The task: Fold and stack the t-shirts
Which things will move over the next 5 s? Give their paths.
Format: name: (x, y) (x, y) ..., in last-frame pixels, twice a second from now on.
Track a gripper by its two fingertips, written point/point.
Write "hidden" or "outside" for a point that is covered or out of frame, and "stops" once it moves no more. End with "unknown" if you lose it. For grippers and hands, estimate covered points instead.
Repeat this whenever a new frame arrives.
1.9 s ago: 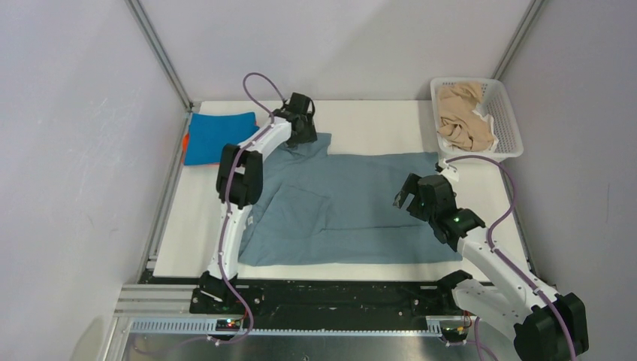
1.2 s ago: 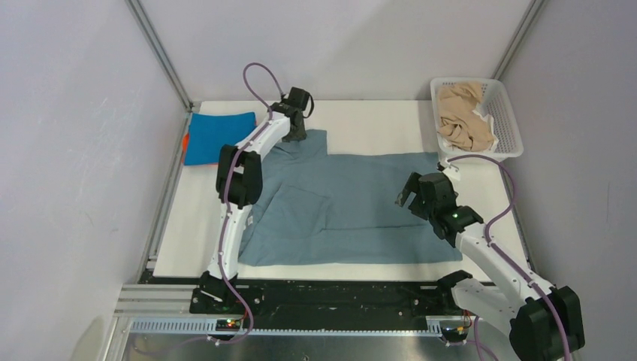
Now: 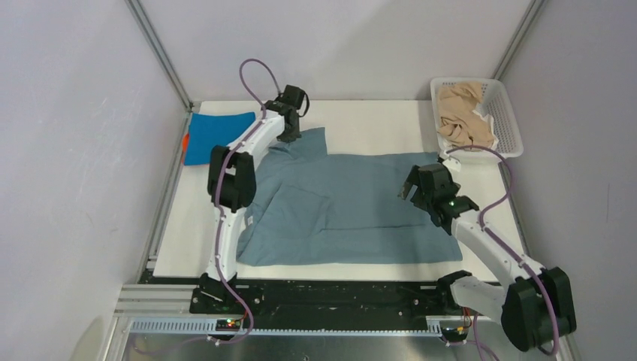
grey-blue t-shirt: (345, 206) (345, 208) (345, 209) (345, 209) (345, 210) (346, 215) (346, 221) stops
robot's left gripper: (288, 140)/(288, 140) (286, 155)/(286, 155) (283, 157)/(283, 157) (281, 156)/(281, 156) (278, 154)/(278, 154) (270, 172)/(270, 172) (266, 203)/(266, 203) (264, 225)/(264, 225) (252, 251)/(281, 249) (259, 217)/(289, 213) (273, 226)/(296, 215)
robot's right gripper: (405, 190)/(431, 202) (403, 151)/(427, 162) (401, 147)/(423, 155) (414, 152)/(425, 157) (419, 156)/(419, 156) (420, 160)/(420, 160) (423, 176)/(423, 176) (427, 184)/(427, 184) (430, 210)/(446, 217) (373, 213)/(399, 218) (292, 249)/(302, 234)

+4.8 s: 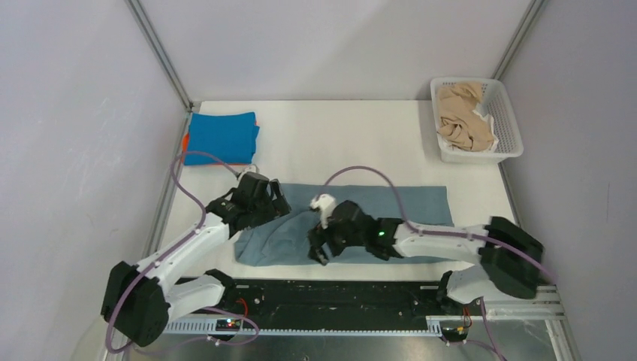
grey-blue t-shirt: (347, 224) (348, 221) (349, 220) (349, 220) (347, 220) (348, 216) (347, 211) (345, 207) (339, 206) stops
robot's left gripper: (265, 219)/(290, 208) (280, 221)/(301, 209) (281, 220)/(301, 207) (278, 220)/(298, 207) (275, 220)/(295, 207) (274, 215)/(296, 203) (304, 161)/(324, 148) (335, 124)/(346, 106) (332, 119)/(342, 101) (311, 108)/(333, 94) (293, 248)/(321, 248)
robot's right gripper: (309, 254)/(324, 238) (292, 244)/(301, 231) (301, 234)/(309, 225) (308, 230)/(308, 230) (323, 241)/(330, 233) (347, 212)/(373, 204) (370, 199)/(393, 206) (323, 223)/(343, 226) (332, 209)/(356, 212) (377, 228)/(400, 237) (374, 263)/(395, 269)

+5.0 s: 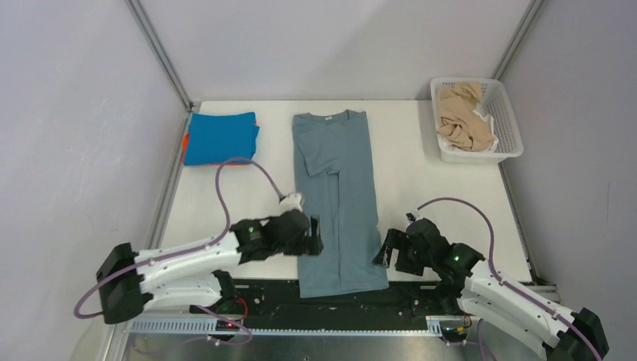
grey-blue t-shirt: (338, 205) (338, 205) (338, 205) (338, 205) (337, 199) (334, 179) (334, 172) stops
robot's left gripper: (294, 245)/(322, 245) (292, 287)/(318, 288) (296, 289)/(308, 288) (305, 289)/(305, 289) (309, 263)/(309, 263) (302, 215)/(302, 215) (299, 185)/(299, 185) (300, 180)/(300, 180) (286, 172)/(309, 163) (282, 216)/(307, 209) (290, 220)/(308, 214)
robot's right gripper: (374, 263)/(396, 268) (372, 273)/(390, 277) (378, 281)/(388, 284) (382, 285)/(382, 285) (374, 269)/(374, 269) (368, 222)/(368, 222) (367, 183)/(367, 183) (369, 175)/(369, 175) (364, 159)/(384, 170) (373, 202)/(394, 212) (370, 214)/(385, 221)

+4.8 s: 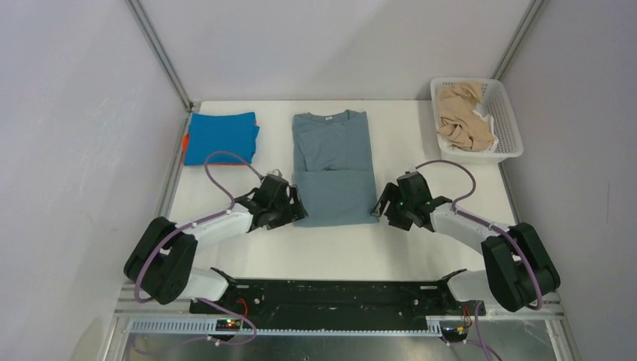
grey-blue t-shirt: (334, 170) (335, 170) (336, 172) (337, 175) (337, 191) (335, 211) (337, 208) (337, 202) (337, 195) (337, 191) (336, 188)
robot's left gripper: (285, 222)/(307, 214) (299, 220)/(309, 215) (298, 223)/(308, 218) (302, 228)/(305, 227) (298, 249)/(298, 249) (296, 261)/(296, 261) (289, 215)/(289, 215) (293, 181)/(293, 181) (296, 166)/(296, 166) (298, 161)/(298, 161) (286, 157)/(307, 146)
robot's right gripper: (372, 213)/(389, 222) (372, 219)/(378, 222) (377, 224)/(378, 224) (377, 227)/(377, 227) (377, 245)/(377, 245) (379, 270)/(379, 270) (382, 221)/(382, 221) (383, 188)/(383, 188) (380, 165)/(380, 165) (375, 158)/(375, 158) (369, 145)/(387, 158)

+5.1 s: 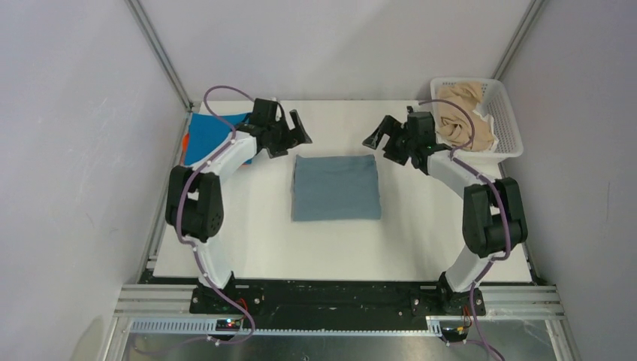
grey-blue t-shirt: (336, 188) (337, 185) (334, 190) (331, 208) (331, 209) (331, 209) (330, 209) (331, 208) (321, 202) (294, 169) (256, 135)
robot's left gripper: (289, 152)/(311, 142) (302, 167)/(324, 158) (300, 167)/(322, 157) (288, 187)/(313, 179) (297, 223)/(322, 219) (292, 231)/(315, 227) (270, 222)/(294, 213) (290, 213)/(304, 208) (293, 194)/(293, 194) (268, 145)/(268, 145) (238, 115)/(238, 115)
robot's right gripper: (364, 143)/(383, 154) (349, 152)/(365, 164) (347, 149)/(364, 162) (353, 171)/(374, 182) (345, 215)/(365, 221) (354, 217)/(374, 224) (387, 202)/(407, 212) (382, 214)/(403, 223) (385, 213)/(406, 222) stops

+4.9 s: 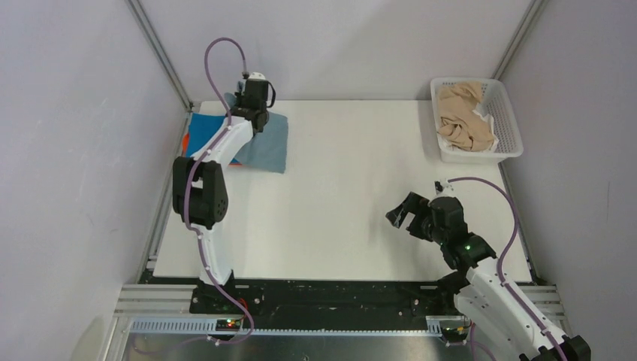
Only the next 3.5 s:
grey-blue t-shirt: (257, 136) (254, 128) (241, 115) (238, 110) (235, 129) (229, 133) stops
robot's left gripper: (239, 117)/(239, 117) (237, 106)/(237, 106) (223, 88)/(223, 88) (224, 88)/(224, 88) (213, 106)/(213, 106) (196, 114)/(196, 114) (174, 127)/(199, 126) (184, 116)/(210, 108)
robot's right gripper: (388, 214)/(410, 224) (391, 213)/(413, 223) (393, 213)/(415, 223) (394, 212)/(416, 223) (397, 213)/(420, 224) stops

